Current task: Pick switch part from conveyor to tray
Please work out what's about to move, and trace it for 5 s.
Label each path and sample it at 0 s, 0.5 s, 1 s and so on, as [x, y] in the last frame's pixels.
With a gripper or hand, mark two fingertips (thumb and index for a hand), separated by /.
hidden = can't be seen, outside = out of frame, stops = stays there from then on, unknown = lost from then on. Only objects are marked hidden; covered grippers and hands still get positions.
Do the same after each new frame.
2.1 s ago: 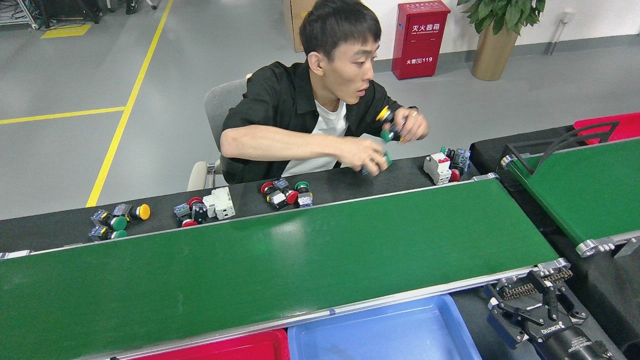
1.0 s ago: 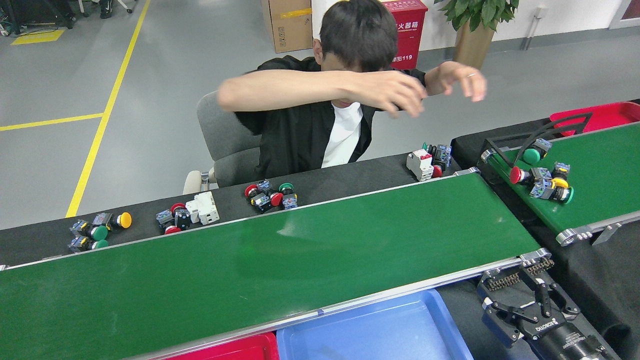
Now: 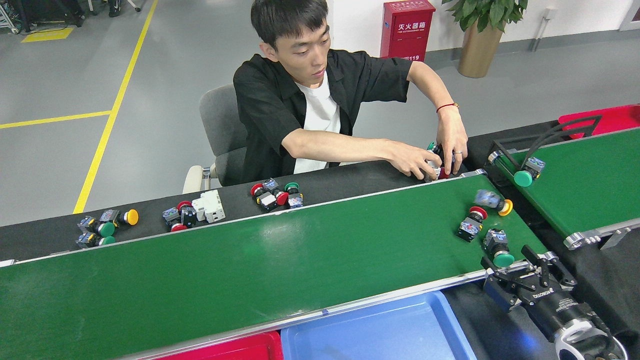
green push button switch: [498, 247] [479, 253] [456, 251] [388, 284] [258, 353] stops
yellow push button switch: [493, 202] [463, 209] [444, 212] [427, 215] [412, 219] [397, 223] [377, 227] [360, 230] [342, 234] [323, 238] [305, 241]
green push button switch: [529, 171] [517, 176] [475, 199] [452, 208] [438, 212] [423, 216] [404, 220] [388, 223] [370, 227] [352, 230] [335, 233]
red push button switch: [472, 223] [453, 228] [434, 231] [415, 236] [399, 241] [383, 245] [362, 249] [345, 253] [325, 257] [306, 258] [288, 257]
white circuit breaker: [429, 167] [434, 166] [564, 160] [574, 187] [548, 190] [487, 210] [457, 218] [442, 221] [424, 225] [406, 228] [389, 231]
red push button switch: [442, 169] [441, 163] [562, 138] [568, 158] [542, 165] [533, 174] [505, 180] [470, 187] [446, 192] [430, 195] [415, 197]
red push button switch: [451, 159] [449, 154] [570, 135] [600, 175] [584, 186] [566, 192] [539, 205] [509, 215] [484, 219] [467, 223] [451, 226]
green push button switch: [438, 151] [437, 145] [549, 127] [577, 153] [569, 163] [557, 170] [519, 200] [468, 249] hidden hidden hidden
red push button switch: [264, 197] [264, 197] [264, 197] [262, 197] [265, 197] [265, 197] [285, 172] [471, 159] [595, 179] [572, 193] [551, 198]
red push button switch: [276, 191] [276, 191] [276, 191] [274, 191] [277, 191] [277, 191] [300, 174] [474, 156] [584, 168] [560, 180] [542, 184]
green push button switch: [294, 195] [294, 195] [294, 195] [292, 195] [295, 195] [295, 195] [317, 179] [481, 158] [578, 160] [552, 168] [534, 173]
right gripper: [484, 260]/[526, 249] [456, 260]/[493, 250] [446, 258]/[473, 250] [387, 294]/[407, 280] [261, 352]/[285, 339] [310, 327]/[340, 289] [417, 289]/[454, 268] [361, 281]/[399, 260] [305, 274]/[344, 254] [286, 273]/[321, 256] [275, 271]/[302, 259]
hand on the left: [428, 166]/[441, 163] [431, 163]/[443, 160] [570, 149]/[577, 162] [573, 166]/[591, 187] [386, 118]/[406, 115] [234, 172]/[221, 182] [238, 171]/[235, 174] [240, 169]/[238, 176] [236, 169]/[223, 184] [217, 162]/[203, 174] [191, 156]/[178, 164]
hand on the right: [438, 152]/[448, 173] [439, 146]/[450, 165] [542, 127]/[574, 137] [561, 140]/[592, 152] [453, 106]/[466, 112] [281, 177]/[269, 194] [290, 164]/[281, 179] [463, 158]/[477, 161] [576, 166]/[613, 164] [487, 161]/[517, 166] [349, 155]/[356, 169]

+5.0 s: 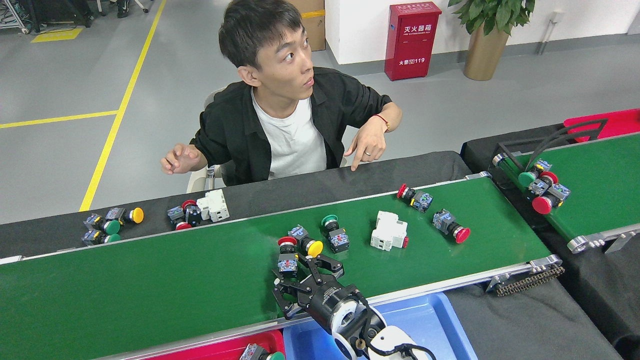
yellow push button switch: [305, 241] [286, 245] [265, 250] [245, 253] [226, 257] [204, 261] [201, 267] [220, 302] [231, 353] [222, 358] [219, 359]
green push button switch: [335, 233] [316, 237] [295, 241] [276, 244] [259, 248] [238, 252] [225, 253] [213, 256] [194, 261] [177, 264] [155, 268]
red push button switch: [288, 257] [241, 341] hidden hidden hidden hidden hidden hidden hidden hidden hidden
white circuit breaker: [389, 231] [370, 235] [350, 238] [331, 241] [313, 245] [293, 249] [277, 252] [260, 256] [244, 259] [227, 262] [205, 266]
red push button switch: [415, 197] [398, 200] [380, 203] [362, 205] [347, 209] [329, 212] [314, 215] [300, 218] [286, 221] [272, 223] [252, 227]
red push button switch: [451, 226] [433, 229] [414, 232] [395, 235] [379, 239] [359, 243] [346, 244] [332, 249] [302, 280] [248, 340] hidden
red push button switch: [551, 198] [490, 236] [466, 241] [448, 243] [432, 248] [413, 252] [397, 254] [382, 259] [367, 264] [350, 268] [329, 272]
red push button switch: [542, 184] [497, 207] [460, 225] [442, 227] [426, 231] [408, 235] [392, 238] [378, 242] [364, 246] [349, 250] [329, 254]
green push button switch: [534, 173] [487, 197] [465, 208] [448, 210] [433, 213] [415, 216] [401, 219] [387, 224] [374, 227] [360, 230] [341, 234]
white circuit breaker: [213, 206] [213, 206] [211, 208] [256, 171] [527, 115] [555, 167] [538, 173] [521, 185] [493, 199] [463, 207] [442, 211]
red push button switch: [179, 218] [179, 218] [177, 220] [204, 204] [439, 141] [556, 195] [526, 210] [484, 229] [472, 233] [458, 237] [439, 241]
red push button switch: [192, 212] [192, 212] [190, 213] [215, 195] [441, 129] [561, 180] [544, 191] [524, 218] [514, 245] [498, 249] [479, 253]
yellow push button switch: [125, 215] [125, 215] [122, 216] [120, 217] [121, 217] [122, 216] [124, 216] [130, 215] [235, 195] [500, 144] [572, 184]
green push button switch: [102, 224] [102, 224] [99, 225] [97, 226] [98, 226] [99, 225] [100, 225] [106, 225] [217, 210] [500, 172] [568, 191]
green push button switch: [101, 237] [101, 237] [98, 239] [96, 240] [97, 240] [98, 238] [99, 238] [105, 236] [222, 219] [516, 180] [602, 200]
left gripper: outside outside [132, 289]/[186, 291] [199, 280]/[248, 286] [211, 272]/[258, 275] [182, 269]/[230, 271] [187, 272]/[222, 272] [200, 281]/[224, 280] outside outside [85, 329]/[142, 314]
right gripper: [275, 271]/[302, 259] [243, 352]/[262, 337] [284, 341]/[305, 289] [380, 280]/[420, 260] [377, 265]/[422, 254] [348, 252]/[389, 241] [336, 249]/[365, 238] [325, 251]/[344, 246] [296, 284]/[314, 275] [248, 346]/[263, 335] [261, 345]/[284, 330]
hand on the left: [190, 156]/[178, 164] [180, 155]/[154, 168] [190, 195]/[172, 215] [216, 186]/[213, 200] [452, 129]/[441, 151] [572, 163]/[568, 187] [307, 159]/[303, 164] [150, 210]/[120, 233] [243, 193]/[235, 217] [515, 160]/[521, 184] [545, 167]/[561, 190]
hand on the right: [346, 155]/[353, 169] [327, 142]/[324, 166] [204, 192]/[187, 203] [248, 160]/[234, 171] [511, 120]/[543, 116] [546, 140]/[589, 139] [386, 127]/[391, 131] [314, 165]/[306, 173] [321, 168]/[313, 176] [342, 166]/[335, 174] [345, 163]/[342, 173]

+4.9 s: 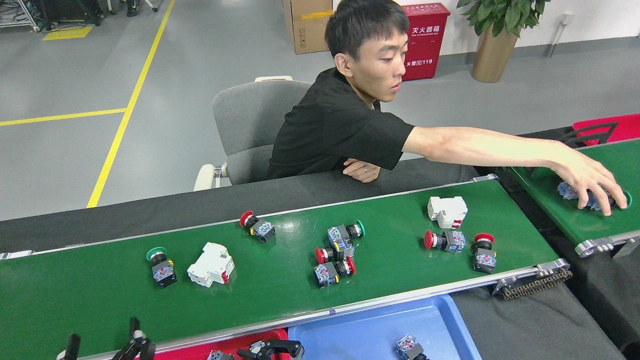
green push button switch: [161, 267] [134, 273] [111, 278] [102, 272] [148, 318] [185, 353] hidden hidden hidden hidden hidden
white circuit breaker: [211, 265] [185, 271] [164, 263] [142, 266] [130, 267] [117, 266] [100, 268] [74, 275] [56, 278] [34, 282] [15, 286]
red push button switch: [257, 226] [233, 231] [213, 235] [193, 238] [178, 240] [164, 240] [148, 241] [124, 247] [107, 250] [87, 254] [66, 258]
red push button switch: [335, 271] [310, 275] [288, 280] [266, 285] [248, 288] [231, 290] [213, 292] [187, 299] [168, 302] [146, 306] [129, 307]
red push button switch: [334, 253] [310, 256] [290, 260] [268, 264] [252, 267] [236, 269] [218, 272] [193, 277] [175, 280] [154, 284] [132, 288]
green push button switch: [346, 233] [322, 236] [303, 240] [283, 244] [267, 247] [253, 248] [236, 251] [212, 256] [196, 259] [176, 262] [155, 266]
white circuit breaker: [447, 211] [425, 213] [407, 216] [389, 219] [377, 222] [365, 225] [350, 228] [327, 232] [312, 235] [294, 238] [274, 241]
red push button switch: [444, 240] [421, 243] [402, 246] [382, 250] [368, 252] [356, 250] [338, 257] [268, 311] hidden hidden hidden
red push button switch: [484, 253] [461, 254] [441, 257] [422, 260] [415, 254] [406, 248] [391, 250] [367, 254] [351, 257] [332, 260] [312, 264]
yellow push button switch: [578, 187] [553, 175] [522, 183] [491, 201] [481, 207] [473, 213] [458, 218] [436, 219] [421, 222] [403, 224] [384, 227]
green push button switch: [573, 191] [549, 190] [497, 208] [463, 217] [451, 222] [441, 227] [426, 231] [404, 233] [389, 236] [371, 238] [352, 241]
green push button switch: [609, 200] [578, 202] [544, 213] [483, 232] [471, 237] [461, 242] [445, 246] [423, 249] [407, 252] [389, 254] [369, 257]
left gripper: [75, 336]/[134, 319] [118, 307]/[169, 298] [98, 291]/[147, 278] [95, 282]/[117, 275] [139, 331]/[163, 327] outside outside outside outside [100, 325]/[155, 319] [102, 312]/[154, 305]
right gripper: [238, 358]/[256, 346] [341, 300]/[379, 275] [386, 291]/[428, 278] [353, 271]/[397, 263] [352, 266]/[394, 258] [350, 256]/[377, 252] [336, 265]/[359, 258] [269, 324]/[290, 299] [264, 348]/[278, 323] [325, 325]/[365, 300] [392, 280]/[435, 268]
hand on the left: [606, 176]/[625, 205] [338, 135]/[345, 137] outside outside outside outside outside outside outside outside outside
hand on the right: [346, 163]/[344, 172] [343, 162]/[336, 175] [335, 166]/[347, 175] [314, 163]/[326, 170] [299, 166]/[306, 175] [305, 164]/[309, 173] [321, 149]/[329, 158] [318, 145]/[324, 153] [333, 149]/[338, 156] [348, 152]/[353, 160] [358, 152]/[362, 160]

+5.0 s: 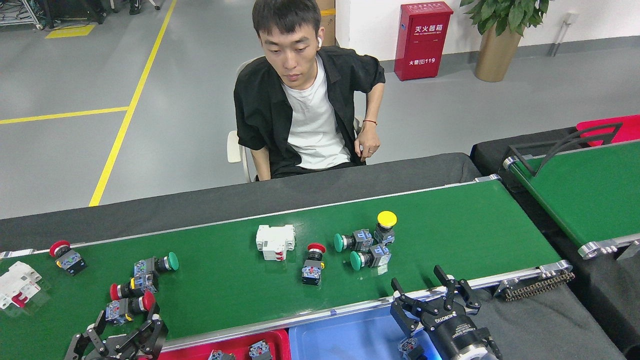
white circuit breaker: [16, 286] [2, 285] hidden hidden hidden hidden hidden hidden hidden hidden hidden
red push button switch: [67, 258] [51, 259] [31, 260] [11, 264] hidden hidden hidden hidden hidden hidden hidden
red push button switch: [130, 307] [110, 308] hidden hidden hidden hidden hidden hidden hidden hidden hidden
red push button switch: [133, 288] [114, 289] [93, 293] [71, 296] [44, 301] [21, 304] [10, 304] hidden hidden hidden hidden
green push button switch: [156, 266] [138, 268] [118, 271] [96, 274] [73, 278] [51, 282] [31, 284] [12, 287] [0, 289] hidden hidden
white circuit breaker: [275, 241] [259, 244] [240, 247] [220, 250] [198, 255] [177, 258] [159, 261] [137, 265] [117, 268] [99, 271] [84, 271]
red push button switch: [313, 264] [295, 267] [276, 271] [254, 274] [231, 279] [209, 283] [189, 286] [166, 290] [151, 291] [161, 294] [183, 347]
yellow push button switch: [385, 227] [369, 231] [351, 234] [331, 237] [310, 242] [289, 245] [271, 248] [249, 252] [229, 255] [212, 255] [198, 256]
green push button switch: [353, 241] [337, 244] [319, 245] [302, 245] [282, 248] [262, 252] [244, 255] [222, 259] [202, 262] [188, 263] [174, 264]
green push button switch: [370, 257] [353, 261] [334, 262] [316, 265] [296, 281] hidden hidden hidden hidden hidden hidden
left gripper: [103, 312]/[155, 305] [85, 316]/[133, 304] outside outside outside outside [84, 320]/[140, 314] [112, 305]/[163, 303] [131, 295]/[174, 294] [142, 298]/[169, 299] outside
right gripper: [394, 281]/[437, 269] [356, 267]/[400, 252] [324, 267]/[362, 253] [305, 271]/[333, 259] [291, 289]/[311, 278] outside outside outside outside outside outside
hand on the right: [358, 152]/[362, 160] [364, 153]/[368, 160] [363, 160]/[359, 166] [367, 163]/[360, 167] [370, 163]/[364, 167] [371, 163]/[365, 167] [373, 163]/[369, 168] [360, 164]/[367, 172] [353, 165]/[366, 174] [351, 166]/[367, 176] [356, 168]/[373, 178]

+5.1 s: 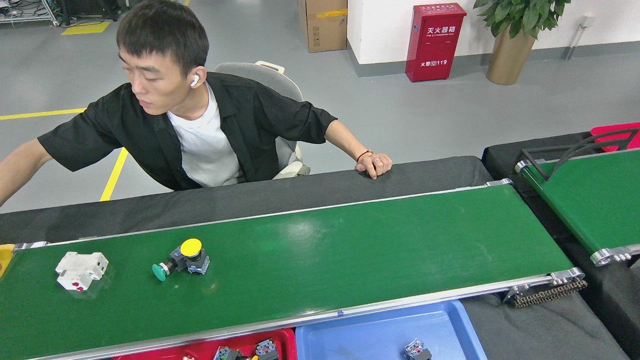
white circuit breaker: hidden hidden [130, 204] [198, 209] [238, 208] [238, 208] [239, 208] [243, 208] [247, 207] [247, 207] [242, 208]
red push button switch: hidden hidden [146, 190] [212, 197] [234, 195] [234, 195] [236, 195] stops
red push button switch: hidden hidden hidden hidden hidden hidden hidden hidden [68, 199] [193, 204] [211, 207]
green push button switch: hidden hidden [142, 180] [213, 187] [279, 201] [282, 202] [283, 202] [287, 201] [291, 201] [291, 201] [286, 202]
white circuit breaker: [81, 271] [53, 278] [26, 286] [6, 292] [0, 290] hidden hidden hidden [65, 181] [165, 202] [178, 209]
yellow push button switch: [195, 256] [168, 261] [139, 268] [116, 273] [93, 276] [63, 278] [100, 300] [143, 327] hidden hidden hidden
green push button switch: [171, 264] [143, 271] [114, 279] [91, 284] [66, 288] [43, 285] [31, 281] [16, 280] [4, 276] hidden hidden
left gripper: outside outside [69, 310]/[125, 297] [71, 299]/[124, 286] [77, 286]/[125, 272] [47, 288]/[81, 270] [88, 311]/[116, 297] [126, 338]/[159, 323] outside [22, 359]/[77, 348] [21, 359]/[75, 346]
right gripper: outside [389, 285]/[428, 265] [422, 276]/[464, 260] [441, 271]/[484, 258] [439, 280]/[482, 267] [438, 282]/[480, 268] [439, 287]/[481, 273] [450, 288]/[492, 274] [471, 284]/[514, 269] [473, 292]/[517, 277] [472, 290]/[516, 276]
hand on the left: outside outside [156, 180]/[142, 198] [209, 181]/[215, 202] [230, 175]/[228, 187] [85, 190]/[80, 201] outside outside [82, 177]/[76, 190] [185, 191]/[182, 204] [34, 236]/[20, 235]
hand on the right: [357, 168]/[374, 178] [354, 167]/[371, 177] [347, 166]/[363, 176] [344, 166]/[360, 176] [329, 164]/[343, 169] [226, 181]/[212, 191] [227, 186]/[219, 198] [231, 186]/[223, 198] [236, 185]/[228, 197] [216, 168]/[204, 173] [175, 189]/[163, 201]

